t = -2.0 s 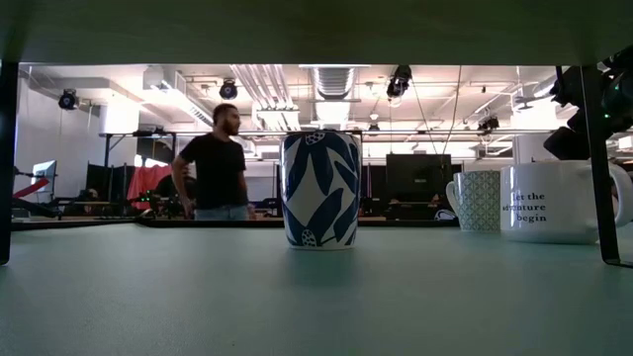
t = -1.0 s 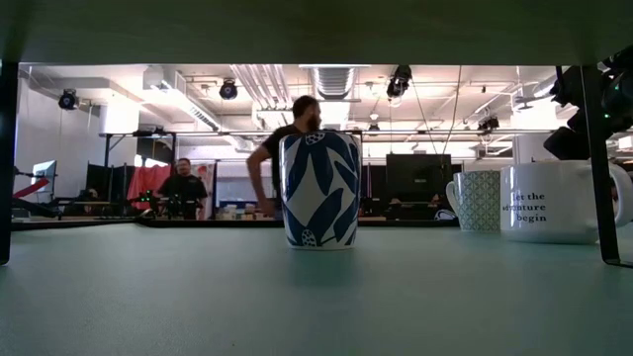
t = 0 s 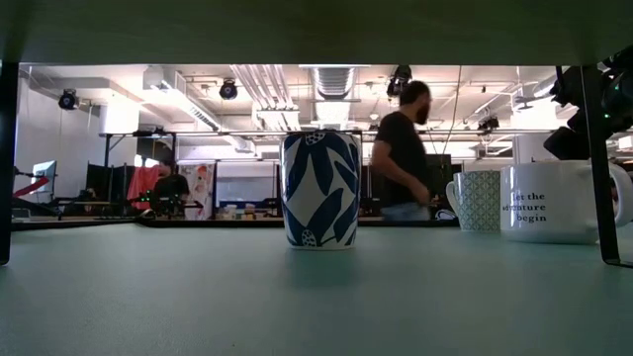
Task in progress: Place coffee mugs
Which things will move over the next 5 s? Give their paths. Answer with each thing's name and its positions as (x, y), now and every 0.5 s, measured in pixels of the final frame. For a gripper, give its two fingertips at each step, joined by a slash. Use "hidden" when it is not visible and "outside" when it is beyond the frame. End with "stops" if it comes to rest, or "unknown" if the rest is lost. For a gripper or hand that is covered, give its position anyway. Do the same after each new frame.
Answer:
black robot gripper: (545, 145)/(568, 124) (556, 154)/(572, 130) (524, 130)/(529, 121) (510, 127)/(514, 119) (507, 123)/(512, 111) (501, 118)/(506, 101) (499, 116)/(497, 104) (497, 114)/(489, 107) (512, 121)/(500, 118) (536, 131)/(523, 129) (530, 156)/(515, 156)

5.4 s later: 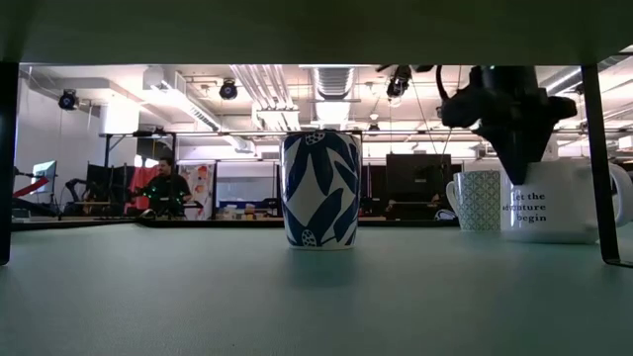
white mug with black lettering: (560, 202) (541, 164) (454, 66) hidden hidden hidden hidden hidden hidden hidden hidden
black robot gripper: (523, 181)/(517, 185) (520, 139)/(515, 142) outside outside outside outside outside outside outside outside outside

